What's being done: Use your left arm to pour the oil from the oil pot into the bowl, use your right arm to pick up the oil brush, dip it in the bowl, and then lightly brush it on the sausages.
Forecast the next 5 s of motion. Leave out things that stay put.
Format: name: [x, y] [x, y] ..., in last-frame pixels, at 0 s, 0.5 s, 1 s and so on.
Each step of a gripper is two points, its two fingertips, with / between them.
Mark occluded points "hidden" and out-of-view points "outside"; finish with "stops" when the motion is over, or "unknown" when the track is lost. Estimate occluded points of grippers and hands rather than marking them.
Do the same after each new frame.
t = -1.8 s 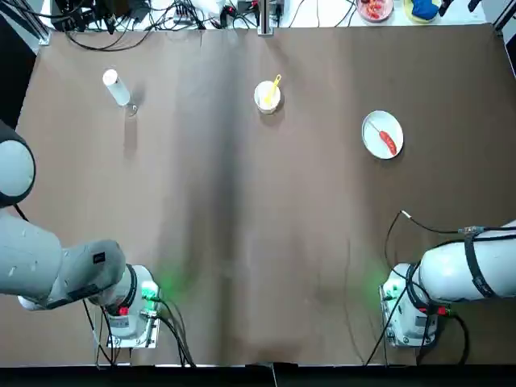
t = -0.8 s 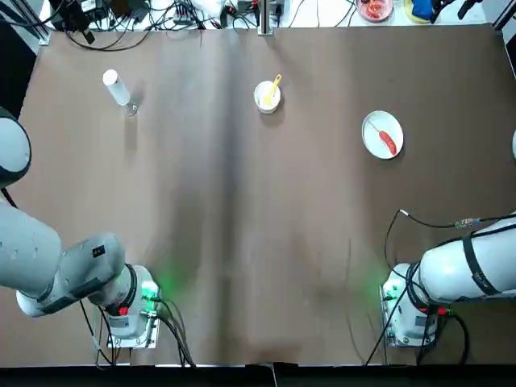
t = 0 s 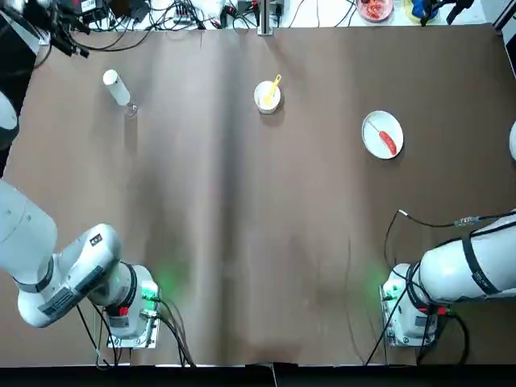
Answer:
white-topped glass oil bottle: [119, 91] [119, 91] [119, 91] [119, 91] [120, 92] [120, 92] [126, 85] [144, 68] [178, 61] [212, 54] [233, 62]
left gripper: [88, 32]/[87, 56] [96, 53]/[94, 79] [101, 67]/[100, 93] [110, 78]/[112, 106] [123, 91]/[126, 117] [132, 102]/[135, 120] [139, 97]/[142, 110] [156, 83]/[158, 97] [184, 75]/[186, 90] [211, 68]/[214, 83] [228, 73]/[231, 90]
right gripper: [422, 26]/[449, 23] [403, 37]/[428, 34] [385, 43]/[408, 41] [367, 40]/[389, 37] [356, 40]/[378, 37] [351, 41]/[372, 39] [349, 42]/[369, 40] [348, 41]/[368, 40] stops

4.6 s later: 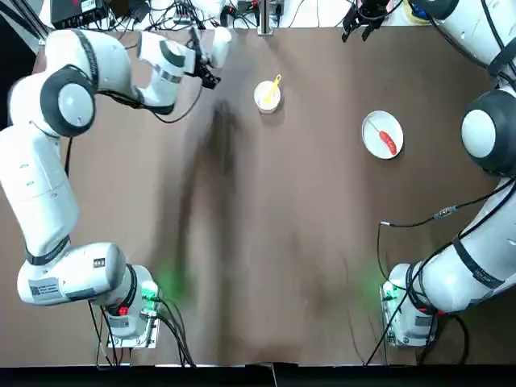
white-topped glass oil bottle: [218, 52] [237, 64] [241, 65] [240, 60] [244, 63] [245, 71] [245, 74] [245, 76] [242, 73] [224, 55] [193, 49]
left gripper: [217, 66]/[219, 81] [231, 75]/[234, 92] [234, 72]/[236, 89] [231, 66]/[233, 82] [232, 67]/[235, 83] [232, 70]/[235, 87] [232, 72]/[235, 89] [232, 73]/[235, 90] [230, 72]/[233, 89] [214, 63]/[217, 80] [192, 62]/[194, 78]
right gripper: [343, 42]/[364, 40] [345, 41]/[365, 40] [345, 41]/[365, 40] [345, 41]/[365, 40] [343, 43]/[363, 42] [340, 47]/[360, 46] [330, 49]/[349, 52] [315, 51]/[333, 58] [300, 54]/[317, 62] [289, 63]/[302, 69] [283, 70]/[294, 75]

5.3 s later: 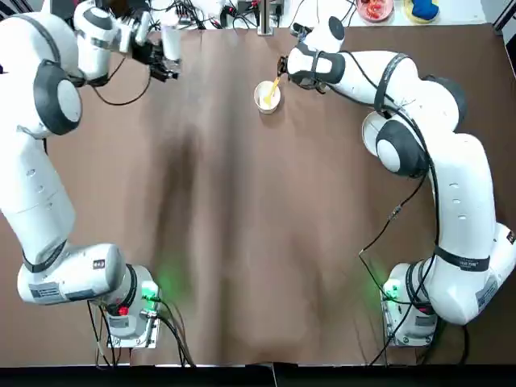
white-topped glass oil bottle: [171, 45] [136, 43] [123, 60] [121, 69] [119, 78] [117, 87] stops
yellow oil brush: [272, 90] [272, 91] [272, 91] [272, 91] [272, 91] [273, 91] [275, 87] [276, 75] [299, 59] [341, 66] [382, 81]
left gripper: [177, 62]/[177, 77] [153, 59]/[153, 76] [143, 67]/[143, 86] [139, 75]/[141, 93] [136, 83]/[138, 100] [133, 92]/[135, 108] [133, 97]/[135, 112] [132, 97]/[135, 113] [129, 95]/[134, 115] [113, 82]/[116, 106] [102, 69]/[102, 91]
right gripper: [278, 75]/[289, 80] [276, 77]/[284, 81] [275, 78]/[282, 81] [276, 79]/[282, 81] [276, 79]/[281, 81] [276, 78]/[280, 80] [275, 73]/[279, 74] [279, 59]/[283, 61] [303, 41]/[308, 43] [345, 48]/[350, 50] [383, 61]/[388, 62]

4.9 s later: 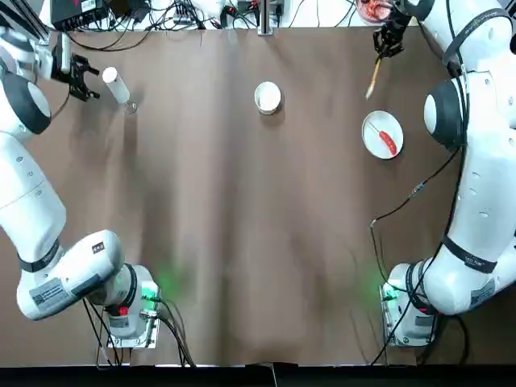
yellow oil brush: [375, 77] [401, 92] [397, 113] [390, 116] [391, 119] [386, 120] [377, 119] [379, 105] [394, 117] [391, 124] [385, 122]
left gripper: [99, 73]/[99, 97] [109, 57]/[111, 75] [141, 62]/[143, 75] [133, 53]/[153, 61] [123, 35]/[144, 42] [119, 31]/[141, 40] [119, 31]/[141, 40] [119, 31]/[141, 40] [119, 31]/[141, 40] [116, 31]/[138, 39] [112, 33]/[136, 40]
right gripper: [377, 56]/[382, 58] [399, 73]/[403, 73] [391, 98]/[396, 98] [382, 98]/[387, 98] [384, 102]/[389, 102] [378, 104]/[382, 103] [370, 102]/[375, 102] [371, 90]/[376, 89] [384, 103]/[389, 102] [381, 110]/[386, 109] [375, 107]/[380, 105]

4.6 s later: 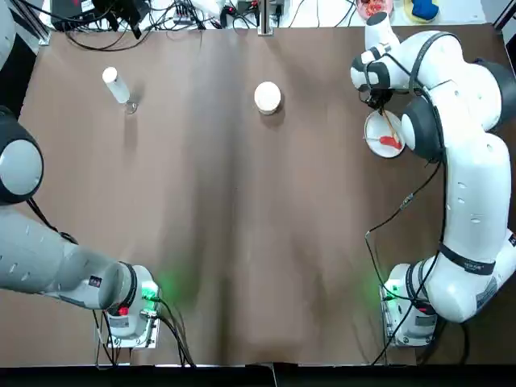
yellow oil brush: [390, 125] [384, 122] [378, 118] [367, 112] [340, 96] [313, 80] [290, 74] [281, 80] [277, 83] [274, 90] [271, 97]
white plate: [385, 134] [381, 130] [378, 126] stops
left gripper: [115, 31]/[138, 39] [111, 34]/[136, 41] [107, 37]/[134, 43] [103, 40]/[133, 45] [99, 41]/[130, 46] [96, 41]/[128, 47] [99, 39]/[129, 40] [111, 31]/[135, 22] stops
right gripper: [380, 111]/[385, 110] [374, 106]/[379, 104] [368, 100]/[373, 99] [359, 93]/[364, 93] [338, 79]/[343, 80] [317, 66]/[321, 67] [297, 61]/[301, 63] [288, 67]/[292, 69] [285, 68]/[290, 72] [283, 70]/[291, 77] [281, 72]/[293, 82]

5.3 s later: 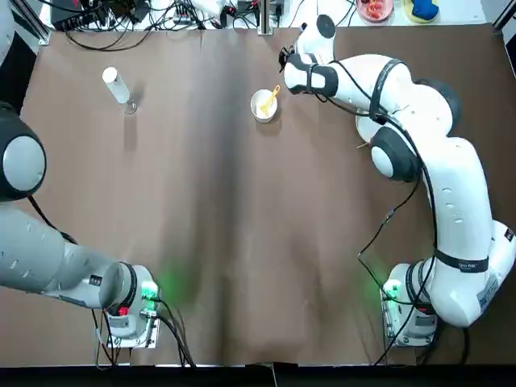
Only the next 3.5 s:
right gripper: [280, 73]/[294, 85] [295, 65]/[313, 78] [347, 52]/[370, 57] [380, 28]/[405, 33] [397, 21]/[425, 21] [406, 26]/[436, 23] [410, 35]/[439, 31] [412, 36]/[442, 32]

